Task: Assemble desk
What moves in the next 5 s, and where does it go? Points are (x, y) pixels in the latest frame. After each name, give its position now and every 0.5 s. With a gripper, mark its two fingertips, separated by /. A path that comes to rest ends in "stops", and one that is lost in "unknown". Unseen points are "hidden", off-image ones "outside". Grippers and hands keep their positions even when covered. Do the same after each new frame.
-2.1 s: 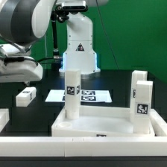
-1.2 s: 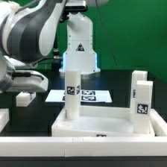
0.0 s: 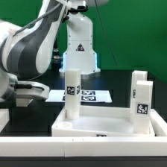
white desk leg: (26, 97) (25, 97) (26, 91) (27, 72) (25, 72) (21, 64) (30, 66) (44, 63) (34, 62) (40, 68) (33, 67)
gripper: (17, 96)/(29, 97) (18, 96)/(27, 96) (19, 90)/(28, 90) (19, 72)/(28, 72) (18, 67)/(28, 67) (14, 59)/(26, 59) (23, 57)/(36, 58) (43, 55)/(57, 55) (29, 51)/(42, 52) (35, 56)/(49, 57) (26, 54)/(40, 55)

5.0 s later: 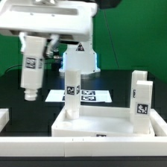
white desk leg: (33, 67) (48, 71) (63, 75) (67, 83) (72, 92) (65, 93) (62, 98) (64, 101) (65, 102) (67, 103) (67, 103)
gripper: (26, 54)/(40, 55) (44, 60)/(58, 59) (56, 63)/(70, 62) (57, 76)/(70, 75) (69, 83)/(83, 83) (59, 78)/(73, 78) (56, 88)/(70, 88) (59, 93)/(73, 93) (57, 92)/(75, 93) (51, 92)/(81, 93) (51, 92)/(81, 93)

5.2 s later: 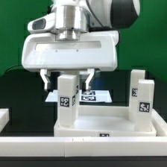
white desk leg: (67, 103) (67, 103) (67, 103) (67, 103) (70, 103) (72, 103) (72, 104) (73, 105) stops
white desk top with attached legs: (105, 121) (105, 121) (105, 121) (106, 121) (108, 120) (110, 120) stops
gripper: (52, 91)/(82, 91) (57, 87)/(88, 85) (52, 90)/(82, 86) (56, 89)/(76, 87) (61, 89)/(72, 89) (73, 89)/(74, 92) (71, 89)/(77, 93) (65, 91)/(86, 92) (60, 93)/(92, 91) (67, 92)/(81, 92) (72, 92)/(81, 94)

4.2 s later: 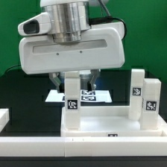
gripper: (63, 93)/(89, 91) (69, 92)/(81, 93) (77, 91)/(81, 94) (81, 91)/(81, 95) (71, 91)/(88, 94) (61, 92)/(89, 92) (60, 95)/(86, 95) (66, 95)/(79, 95) (75, 92)/(79, 96) (77, 92)/(78, 97) (68, 94)/(89, 97)

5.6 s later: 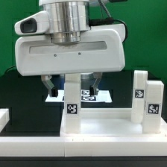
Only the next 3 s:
white desk top with attached legs: (111, 123) (112, 123) (112, 123) (112, 123) (112, 122) (109, 122) (108, 123)
gripper: (57, 97)/(90, 96) (65, 96)/(79, 97) (70, 94)/(77, 97) (74, 94)/(72, 98) (74, 94)/(70, 98) (72, 93)/(64, 97) (78, 87)/(64, 94)

